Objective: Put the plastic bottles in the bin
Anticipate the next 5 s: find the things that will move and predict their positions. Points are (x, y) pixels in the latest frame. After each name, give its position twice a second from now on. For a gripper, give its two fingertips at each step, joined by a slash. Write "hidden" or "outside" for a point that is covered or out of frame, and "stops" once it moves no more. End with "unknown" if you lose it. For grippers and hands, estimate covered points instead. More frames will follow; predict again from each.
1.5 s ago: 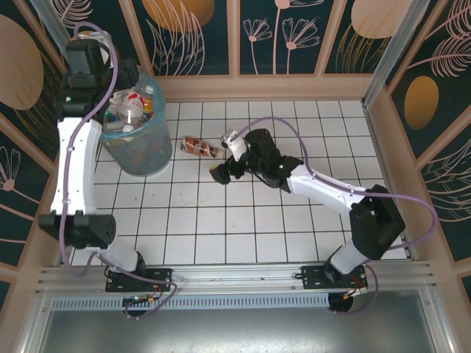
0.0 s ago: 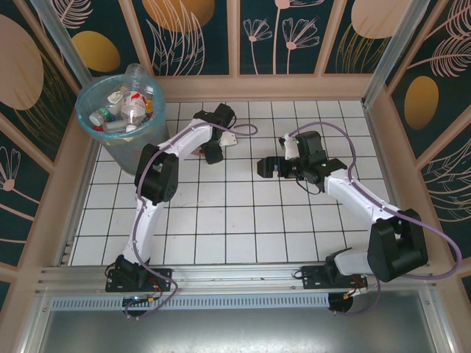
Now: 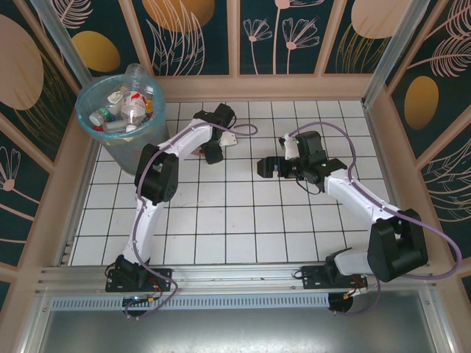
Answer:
brown Nescafe bottle: (205, 148) (205, 148) (205, 148) (213, 121) (189, 87) (155, 77) (128, 83) (101, 88) stops
robot's left gripper: (205, 140)/(211, 158) (207, 149)/(210, 161) (211, 149)/(214, 157) (225, 111)/(231, 118) (206, 68)/(215, 74) (103, 51)/(115, 51) (75, 70)/(87, 70) (81, 66)/(92, 67) (77, 70)/(105, 72) (74, 47)/(99, 45) (112, 71)/(136, 68)
robot's right gripper: (259, 168)/(279, 167) (259, 168)/(279, 167) (259, 168)/(279, 167) (260, 159)/(280, 158) (249, 161)/(269, 157) (235, 161)/(255, 156) (231, 166)/(249, 161) (228, 174)/(247, 169) (227, 175)/(246, 171) (225, 178)/(244, 174) (223, 181)/(242, 177)

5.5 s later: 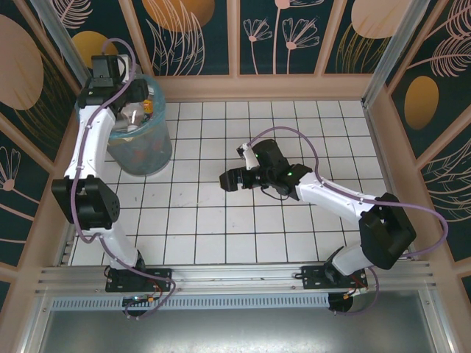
brown Nescafe bottle: (101, 90) (100, 91) (98, 92) (97, 93) (98, 96) (98, 98) (98, 99) (98, 100) (97, 100) (95, 102) (91, 105)
clear bottle with red and white label: (132, 99) (130, 99) (128, 98) (125, 97) (128, 96) (149, 99) (146, 105) (143, 106) (141, 105) (137, 105) (132, 104)
robot's left gripper: (123, 89)/(140, 87) (112, 78)/(128, 78) (114, 70)/(129, 70) (116, 90)/(131, 92) (116, 93)/(132, 95) (111, 85)/(135, 87) (118, 67)/(142, 66) (132, 79)/(152, 78) (114, 83)/(136, 79) (134, 80)/(158, 79) (123, 87)/(143, 84)
robot's right gripper: (221, 181)/(239, 177) (221, 180)/(238, 176) (215, 179)/(233, 173) (204, 166)/(221, 160) (203, 167)/(221, 160) (202, 165)/(220, 157) (202, 165)/(220, 157) (202, 166)/(220, 158) (202, 167)/(219, 160) stops

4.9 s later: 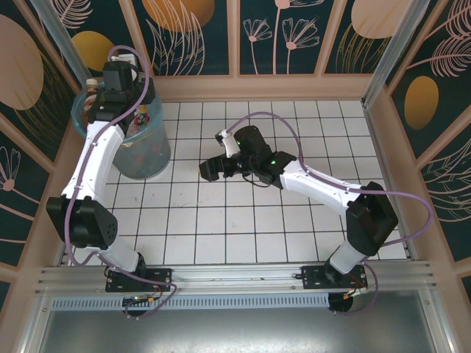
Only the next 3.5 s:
robot's left gripper: (124, 85)/(144, 83) (117, 89)/(145, 85) (127, 64)/(165, 68) (163, 172)/(190, 181) (128, 175)/(156, 173) (126, 168)/(153, 165) (120, 163)/(146, 156) (120, 163)/(146, 157)
robot's right gripper: (200, 169)/(218, 162) (200, 170)/(218, 162) (228, 138)/(250, 134) (309, 154)/(333, 158) (308, 165)/(333, 164) (320, 157)/(346, 161) stops

